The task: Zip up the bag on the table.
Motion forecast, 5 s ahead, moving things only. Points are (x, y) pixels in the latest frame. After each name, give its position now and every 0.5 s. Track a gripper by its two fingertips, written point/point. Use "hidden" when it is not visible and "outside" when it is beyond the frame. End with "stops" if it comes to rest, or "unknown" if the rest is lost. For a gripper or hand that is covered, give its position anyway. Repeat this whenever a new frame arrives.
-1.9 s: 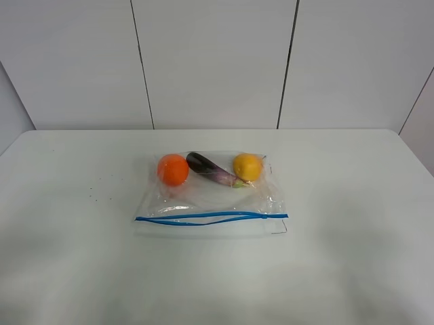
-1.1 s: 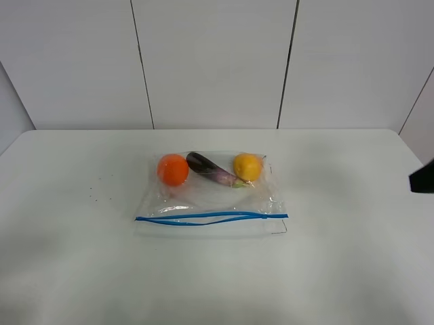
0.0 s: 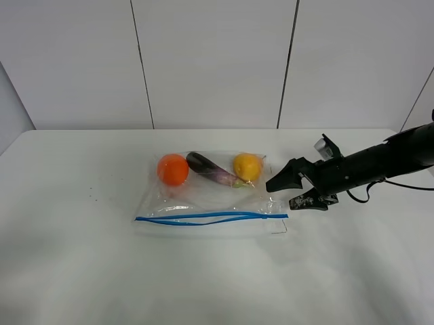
clear zip bag with blue zipper, holding produce: (212, 190) (212, 190) (212, 190) (210, 188) (209, 186) (208, 182) (202, 171) (199, 164) stops
right gripper: (267, 190)/(290, 207) (263, 186)/(278, 203) (264, 194)/(279, 210) (264, 197)/(274, 208) (263, 200)/(268, 207) (262, 199)/(265, 203) (251, 184)/(253, 189) (244, 174)/(245, 180) stops

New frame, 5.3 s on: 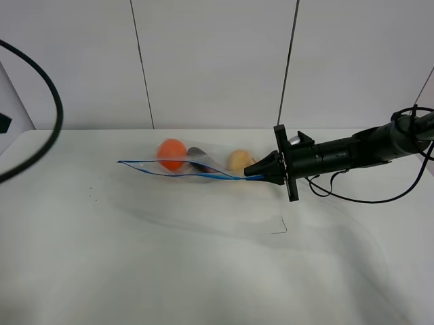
left gripper: outside (36, 56)/(54, 92) (152, 55)/(161, 101) (206, 92)/(211, 133) (230, 132)/(234, 170) (243, 156)/(246, 187) (245, 165)/(248, 187) (245, 170)/(248, 185) (244, 175)/(246, 183) (235, 176)/(236, 181) (212, 174)/(213, 178)

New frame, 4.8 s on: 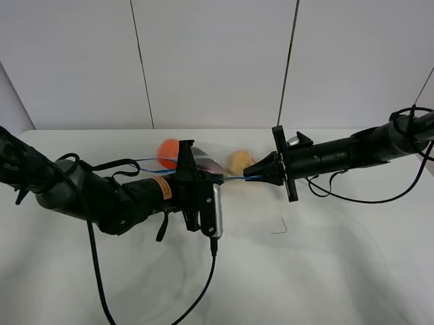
left gripper: (223, 176)/(224, 181) (188, 169)/(189, 173) (153, 161)/(155, 166) (135, 156)/(137, 164) (126, 148)/(132, 172) (112, 146)/(121, 174) (107, 147)/(111, 172) (103, 147)/(102, 170) (82, 162)/(76, 192) (58, 180)/(47, 221) (25, 235)/(11, 281)

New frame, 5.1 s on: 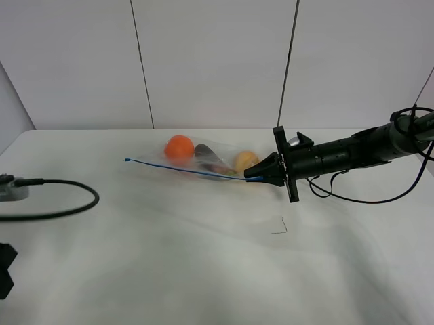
clear zip bag with blue zipper, holding produce: (200, 161) (200, 161) (200, 162) (200, 162) (200, 168) (201, 181) stops
right gripper: (244, 174)/(245, 180) (244, 175)/(245, 181) (244, 176)/(246, 182) (244, 177)/(246, 183) (242, 170)/(262, 188) (259, 176)/(287, 198) (308, 166)/(349, 169) (341, 190)/(387, 187) (374, 214)/(426, 204) outside outside

